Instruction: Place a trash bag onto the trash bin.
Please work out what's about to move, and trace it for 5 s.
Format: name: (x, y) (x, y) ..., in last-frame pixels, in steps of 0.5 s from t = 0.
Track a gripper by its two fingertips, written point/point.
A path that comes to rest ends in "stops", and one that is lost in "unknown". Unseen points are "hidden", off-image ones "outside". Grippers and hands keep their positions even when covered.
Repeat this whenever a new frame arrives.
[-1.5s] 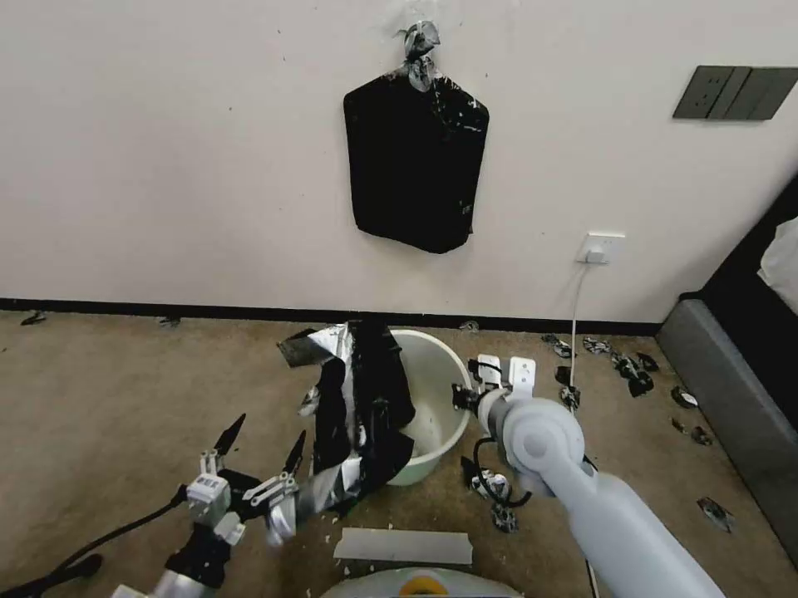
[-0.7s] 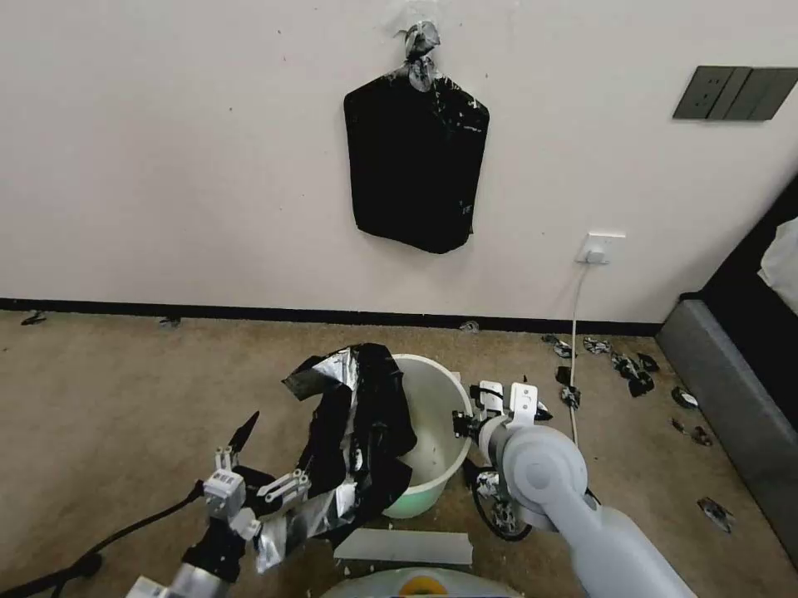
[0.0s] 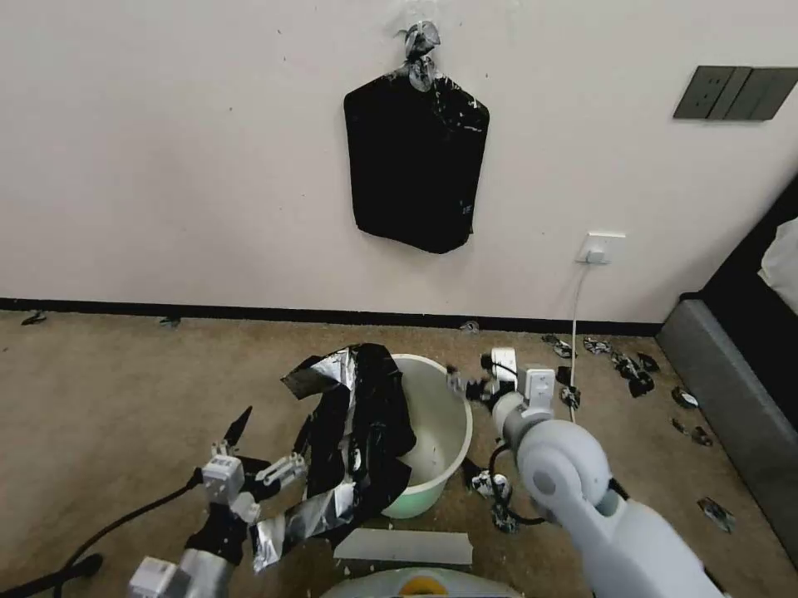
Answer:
black trash bag: (353, 441) (352, 442) (352, 444) (353, 441) (349, 440) (348, 438) (347, 437) (347, 435) (346, 434) (344, 426) (343, 415)
light green trash bin: (399, 435) (399, 435) (399, 435) (399, 435) (399, 435) (399, 435) (399, 435) (399, 435) (397, 433) (391, 433) (379, 438)
robot's left gripper: (256, 414)/(312, 423) (219, 398)/(279, 396) (227, 406)/(287, 404) (228, 407)/(288, 405) (235, 406)/(294, 406) (280, 421)/(329, 423) (288, 429)/(335, 432) (304, 412)/(348, 416) (317, 417)/(354, 422) (333, 418)/(348, 420) (334, 423)/(337, 423)
robot's right gripper: (494, 380)/(449, 376) (385, 384)/(334, 406) (386, 408)/(336, 431) (385, 406)/(351, 422) (373, 416)/(366, 419) (366, 413)/(366, 413) (359, 406)/(358, 406) (360, 407)/(360, 407) (361, 407)/(361, 408) (367, 409)/(367, 409) (365, 400)/(365, 400)

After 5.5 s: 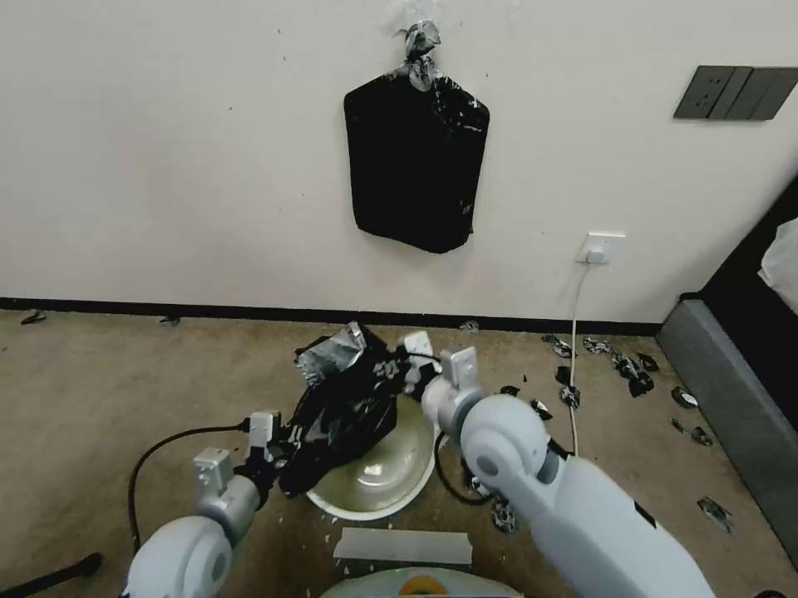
black trash bag: (342, 404) (352, 382) (355, 369) (351, 375) (347, 381) (344, 384) stops
light green trash bin: (368, 444) (363, 431) (357, 402) (350, 398) (343, 393) (339, 390) (337, 389) (335, 387) (333, 384) stops
robot's left gripper: (311, 412)/(313, 412) (307, 399)/(309, 399) (296, 374)/(298, 373) (282, 355)/(284, 355) (283, 371)/(285, 370) (273, 379)/(274, 379) (276, 376)/(278, 376) (277, 374)/(279, 374) (275, 372)/(277, 372) (273, 370)/(275, 369) (272, 366)/(274, 366)
robot's right gripper: (383, 351)/(383, 351) (416, 349)/(415, 349) (425, 371)/(425, 371) (417, 397)/(416, 397) (434, 373)/(422, 380) (460, 324)/(418, 348) (404, 378)/(370, 431) (393, 395)/(365, 439) (378, 416)/(371, 429) (373, 423)/(373, 423) (355, 472)/(354, 472)

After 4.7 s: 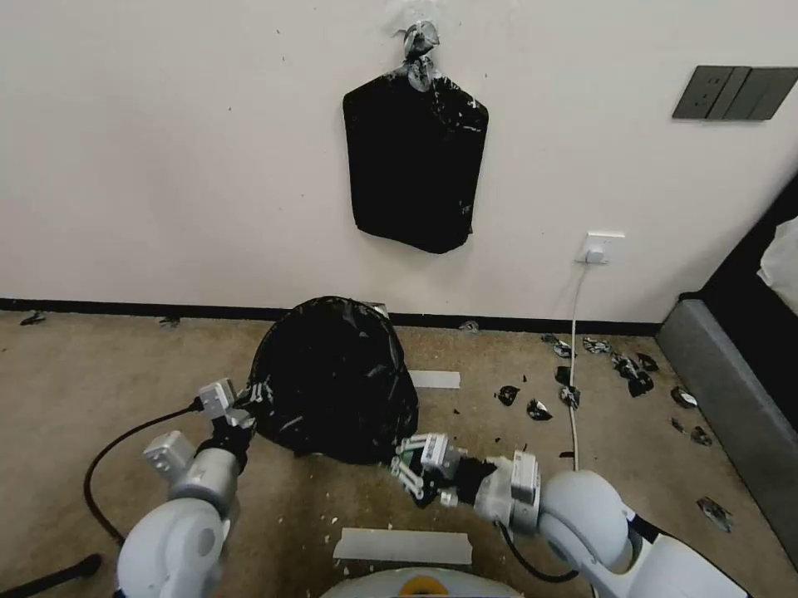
black trash bag: (334, 381) (342, 387) (349, 386) (347, 386) (339, 388) (331, 390) (331, 397) (339, 402) (351, 412) (364, 421) (376, 434)
light green trash bin: (332, 379) (341, 381) (349, 384) (347, 386) (339, 387) (331, 390) (331, 395) (339, 399) (351, 409) (364, 420) (377, 434)
robot's left gripper: (272, 369)/(273, 369) (276, 366)/(278, 366) (287, 377)/(288, 376) (294, 385)/(296, 384) (285, 387)/(287, 386) (267, 386)/(269, 385) (269, 390)/(271, 389) (275, 381)/(277, 380) (285, 384)/(287, 384) (303, 389)/(305, 389) (289, 390)/(291, 390)
robot's right gripper: (365, 439)/(364, 439) (358, 482)/(358, 482) (389, 464)/(389, 464) (408, 456)/(408, 456) (409, 457)/(404, 468) (436, 415)/(416, 454) (476, 287)/(437, 313) (366, 358)/(357, 368) (355, 393)/(355, 394) (358, 394)/(358, 394) (363, 392)/(363, 392)

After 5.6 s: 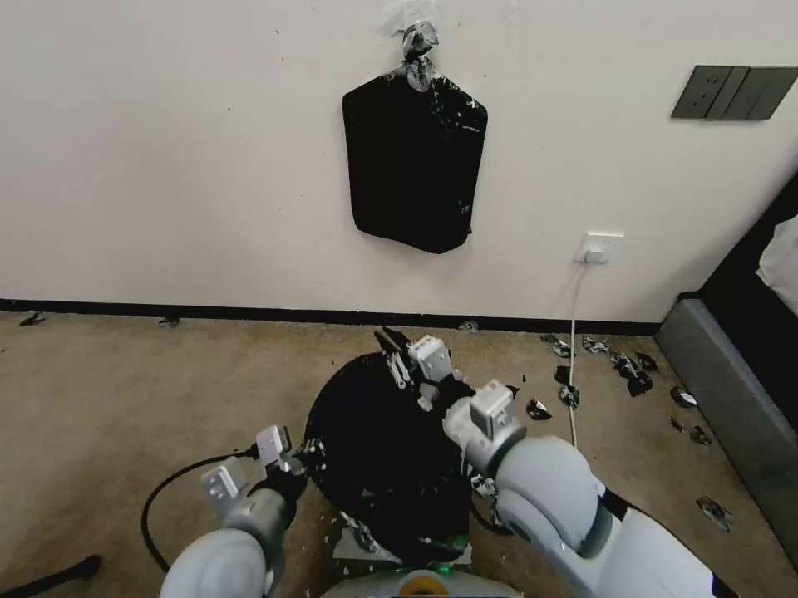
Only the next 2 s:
robot's left gripper: (325, 435)/(327, 434) (327, 451)/(331, 450) (307, 431)/(339, 421) (293, 421)/(341, 407) (259, 365)/(315, 366)
robot's right gripper: (386, 332)/(377, 338) (394, 336)/(359, 362) (398, 344)/(348, 383) (395, 345)/(345, 384) (530, 339)/(472, 350)

